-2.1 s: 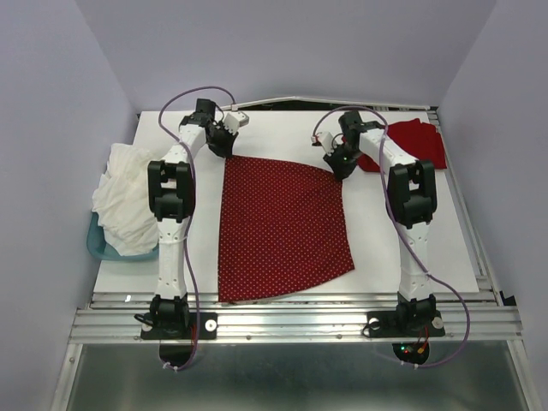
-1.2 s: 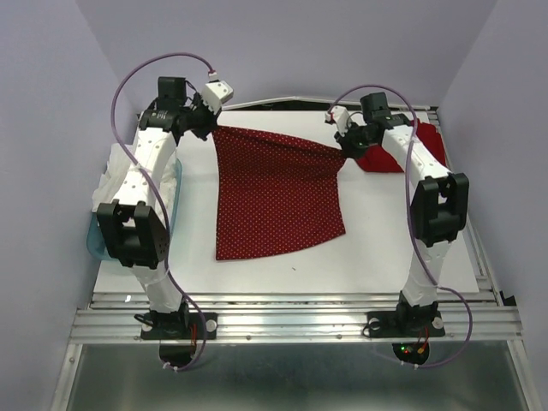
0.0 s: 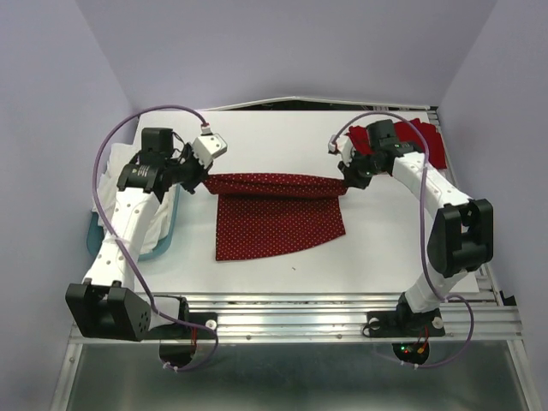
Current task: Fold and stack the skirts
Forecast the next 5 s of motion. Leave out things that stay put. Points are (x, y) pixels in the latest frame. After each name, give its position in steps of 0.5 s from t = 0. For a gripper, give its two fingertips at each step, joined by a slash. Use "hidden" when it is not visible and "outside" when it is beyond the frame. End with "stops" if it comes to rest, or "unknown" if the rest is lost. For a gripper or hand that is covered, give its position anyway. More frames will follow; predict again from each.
red polka-dot skirt: (277, 212) (280, 219) (284, 221) (284, 221) (284, 221) (285, 222) (292, 218) (294, 217) (292, 222) stops
robot's left gripper: (208, 176)/(208, 176) (213, 227)/(213, 227) (221, 231)/(221, 231) (224, 238)/(227, 247) (235, 237)/(238, 243) (243, 231)/(244, 232) (239, 167)/(244, 172) (236, 207)/(236, 207) (244, 199)/(244, 199) (231, 175)/(231, 175) (245, 188)/(245, 188)
robot's right gripper: (348, 184)/(348, 184) (346, 209)/(346, 209) (348, 208)/(348, 208) (354, 215)/(359, 201) (339, 221)/(344, 213) (333, 257)/(335, 251) (307, 262)/(308, 252) (316, 234)/(320, 228) (310, 251)/(313, 247) (286, 221)/(292, 216) (259, 178)/(267, 176)

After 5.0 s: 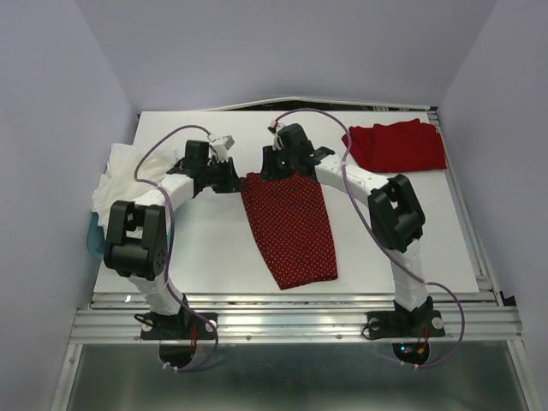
red polka-dot skirt: (290, 223) (290, 223) (290, 223) (290, 223) (290, 223) (290, 223) (287, 223) (285, 223) (285, 222) (287, 218) (279, 209)
robot's left gripper: (245, 188)/(245, 188) (247, 199)/(247, 199) (246, 198)/(246, 198) (247, 199)/(247, 199) (247, 198)/(247, 198) (247, 198)/(247, 198) (242, 200)/(243, 199) (227, 192)/(229, 192) (273, 218)/(274, 219) (268, 215)/(268, 215) (257, 188)/(264, 200)
robot's right gripper: (259, 178)/(267, 177) (251, 180)/(260, 179) (246, 189)/(253, 188) (250, 188)/(251, 187) (249, 188)/(249, 188) (244, 188)/(244, 188) (243, 189)/(243, 189) (240, 183)/(253, 179) (312, 215)/(320, 211) (312, 243)/(319, 241) (316, 232)/(327, 231)

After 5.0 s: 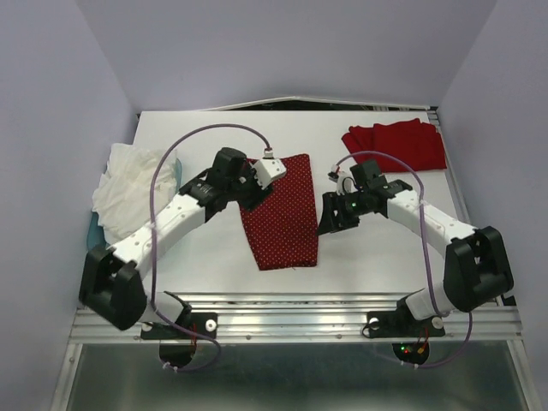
red polka-dot skirt: (279, 209) (279, 209) (279, 209) (277, 205) (277, 207) (278, 209) (278, 209) (278, 209) (277, 207) (282, 222) (286, 237)
robot's left gripper: (257, 188)/(264, 200) (265, 224)/(269, 239) (277, 247)/(277, 262) (278, 259)/(278, 273) (282, 255)/(282, 263) (283, 253)/(284, 266) (290, 247)/(291, 264) (282, 255)/(282, 268) (285, 259)/(285, 259) (280, 278)/(280, 278) (289, 284)/(289, 284)
robot's right gripper: (316, 232)/(327, 231) (312, 255)/(322, 258) (313, 258)/(313, 258) (310, 249)/(310, 249) (310, 251)/(310, 251) (311, 253)/(311, 253) (312, 253)/(312, 253) (312, 253)/(312, 253) (313, 251)/(314, 252) (317, 190)/(330, 188) (295, 185)/(306, 182)

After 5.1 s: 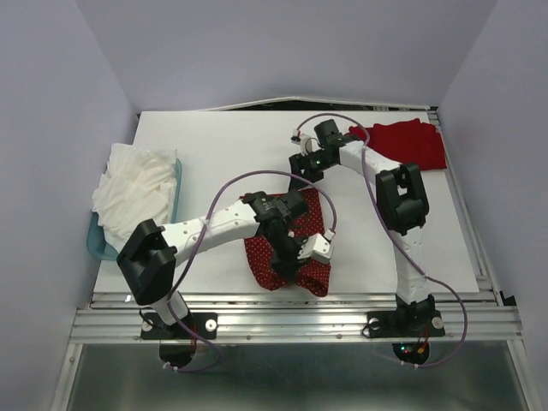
red polka-dot skirt: (287, 241) (283, 235) (283, 230) (282, 227) (281, 225) (281, 225) (281, 225) (281, 225) (283, 222) (289, 217) (291, 215)
robot's left gripper: (294, 282)/(294, 282) (291, 242)/(291, 242) (286, 214)/(286, 214) (282, 206)/(282, 206) (279, 203)/(279, 203) (262, 156)/(266, 164) (264, 202)/(265, 202) (266, 218)/(266, 218) (263, 220)/(263, 220) (261, 219)/(261, 219) (265, 201)/(265, 201)
robot's right gripper: (289, 191)/(299, 186) (283, 207)/(286, 204) (281, 211)/(284, 208) (281, 211)/(284, 208) (282, 184)/(292, 178) (311, 172)/(324, 169) (298, 225)/(305, 214) (291, 231)/(303, 214) (306, 210)/(314, 202) (316, 193)/(326, 186) (300, 195)/(306, 190)

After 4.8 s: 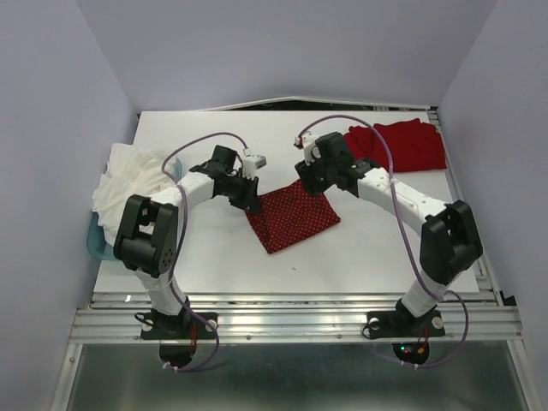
red polka-dot skirt: (291, 215) (291, 215) (289, 211) (289, 211) (288, 210) (288, 208) (287, 207) (289, 204) (290, 203) (291, 203) (310, 182)
robot's left gripper: (260, 210)/(260, 210) (272, 214)/(272, 214) (258, 198)/(261, 199) (290, 193)/(293, 202) (303, 236)/(303, 244) (306, 232)/(306, 232) (306, 230)/(306, 230) (304, 218)/(304, 218) (305, 219)/(305, 219) (306, 219)/(306, 222) (287, 190)/(291, 198)
robot's right gripper: (304, 188)/(313, 181) (310, 210)/(316, 206) (301, 200)/(317, 195) (343, 186)/(366, 191) (345, 209)/(362, 221) (337, 216)/(352, 228) (316, 216)/(330, 228) (310, 209)/(322, 222) (307, 201)/(318, 216) (315, 206)/(316, 206) (334, 174)/(335, 174)

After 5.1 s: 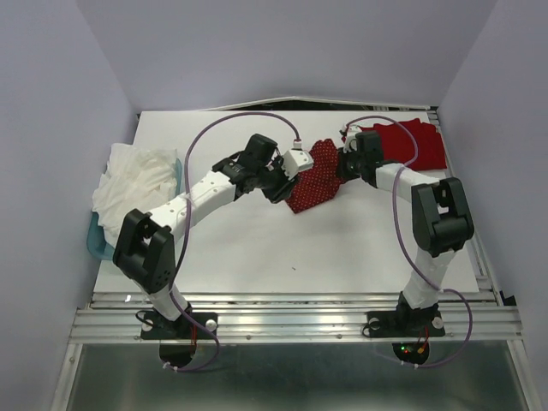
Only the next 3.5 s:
red polka-dot skirt: (315, 176) (338, 158) (362, 140) (382, 132) (395, 138) stops
robot's left gripper: (286, 189)/(290, 197) (282, 198)/(287, 206) (280, 198)/(285, 207) (279, 199)/(284, 207) (274, 198)/(280, 208) (251, 175)/(268, 193) (209, 139)/(236, 154) (206, 178)/(232, 192)
robot's right gripper: (338, 172)/(339, 171) (361, 144)/(362, 144) (393, 128)/(394, 128) (414, 124)/(415, 124) (425, 140)/(426, 141) (413, 142)/(438, 146) (418, 112)/(446, 111) (365, 205)/(383, 207)

